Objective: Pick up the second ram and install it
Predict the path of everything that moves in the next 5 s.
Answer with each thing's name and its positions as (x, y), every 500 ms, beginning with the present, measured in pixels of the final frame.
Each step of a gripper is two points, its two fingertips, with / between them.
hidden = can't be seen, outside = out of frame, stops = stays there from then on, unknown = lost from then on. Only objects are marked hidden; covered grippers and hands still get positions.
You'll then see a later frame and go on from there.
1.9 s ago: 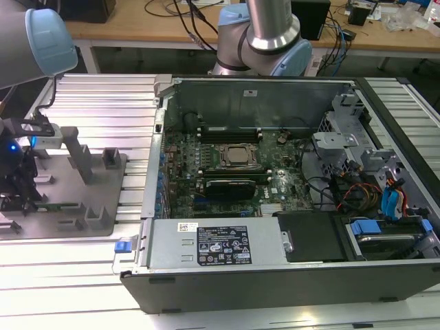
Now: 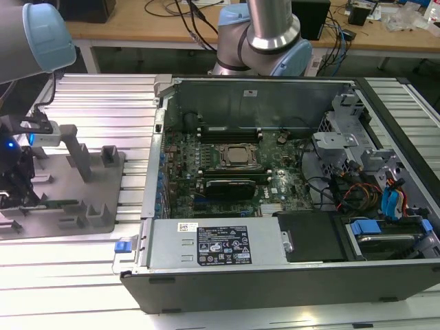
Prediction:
green RAM stick: (40, 206) (35, 199) (30, 191) (26, 181) (24, 174) (22, 167) (21, 159) (19, 149) (16, 139) (15, 132) (13, 126)
gripper: (28, 216)/(28, 216) (23, 210)/(23, 210) (18, 203)/(18, 203) (10, 192)/(10, 192) (5, 186)/(5, 186) outside outside outside outside outside outside

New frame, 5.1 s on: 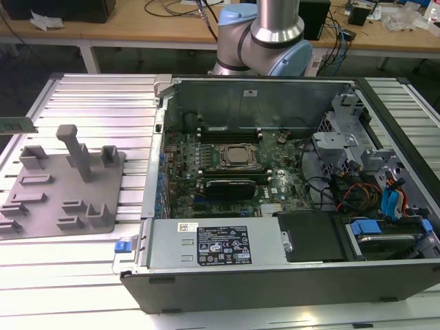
green RAM stick: (13, 126) (12, 121) (11, 117) (10, 113) (13, 113) (15, 113) (17, 113) (22, 113) (32, 113) (42, 113) (53, 113)
gripper: outside outside outside outside outside outside outside outside (12, 124)/(12, 124) (28, 123)/(28, 123) (40, 123)/(40, 123)

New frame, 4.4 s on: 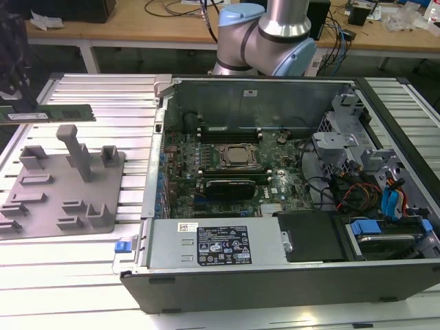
green RAM stick: (40, 113) (50, 113) (61, 113) (71, 113) (81, 113) (91, 113) (102, 113) (115, 113) (126, 113) (135, 113) (142, 113)
gripper: (24, 124)/(24, 124) (38, 123)/(38, 123) (51, 123)/(51, 123) (61, 123)/(61, 123) (71, 123)/(71, 123) (81, 123)/(81, 123) (91, 123)/(91, 123) (104, 123)/(104, 123) (114, 123)/(114, 123) (125, 123)/(125, 123) (133, 122)/(133, 122)

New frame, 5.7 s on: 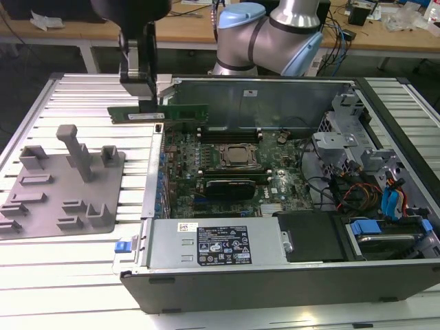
green RAM stick: (158, 114) (172, 114) (181, 114) (190, 114) (200, 114) (209, 114) (218, 114) (227, 114) (237, 115) (246, 114) (250, 111)
gripper: (149, 122)/(149, 122) (161, 122)/(161, 122) (169, 122)/(169, 122) (179, 122)/(179, 122) (189, 122)/(189, 122) (198, 122)/(198, 122) (207, 122)/(207, 122) (216, 122)/(216, 122) (224, 122)/(224, 122) (234, 121)/(234, 121) (240, 118)/(240, 118)

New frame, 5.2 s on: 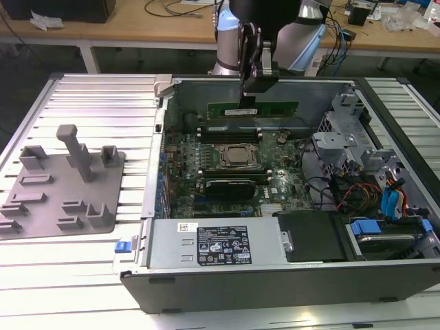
green RAM stick: (252, 110) (254, 111) (255, 112) (257, 114) (259, 116) (262, 118) (258, 119) (254, 122) (250, 125) (246, 127) (244, 131)
gripper: (241, 117)/(241, 117) (243, 117)/(243, 117) (244, 118)/(244, 118) (246, 119)/(246, 119) (252, 120)/(252, 120) (253, 125)/(253, 125) (248, 126)/(248, 126) (245, 129)/(245, 129) (241, 131)/(241, 131) (236, 133)/(236, 133) (235, 138)/(235, 138)

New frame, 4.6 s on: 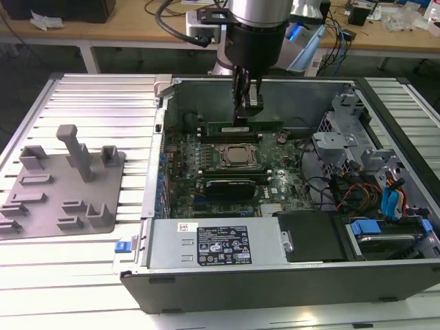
green RAM stick: (245, 128) (244, 132) (243, 136) (242, 139) (241, 143) (240, 146) stops
gripper: (236, 134)/(236, 134) (235, 140)/(235, 140) (233, 146)/(233, 146) (233, 148)/(233, 148) (233, 149)/(233, 149) (232, 150)/(232, 150) (231, 155)/(231, 155) stops

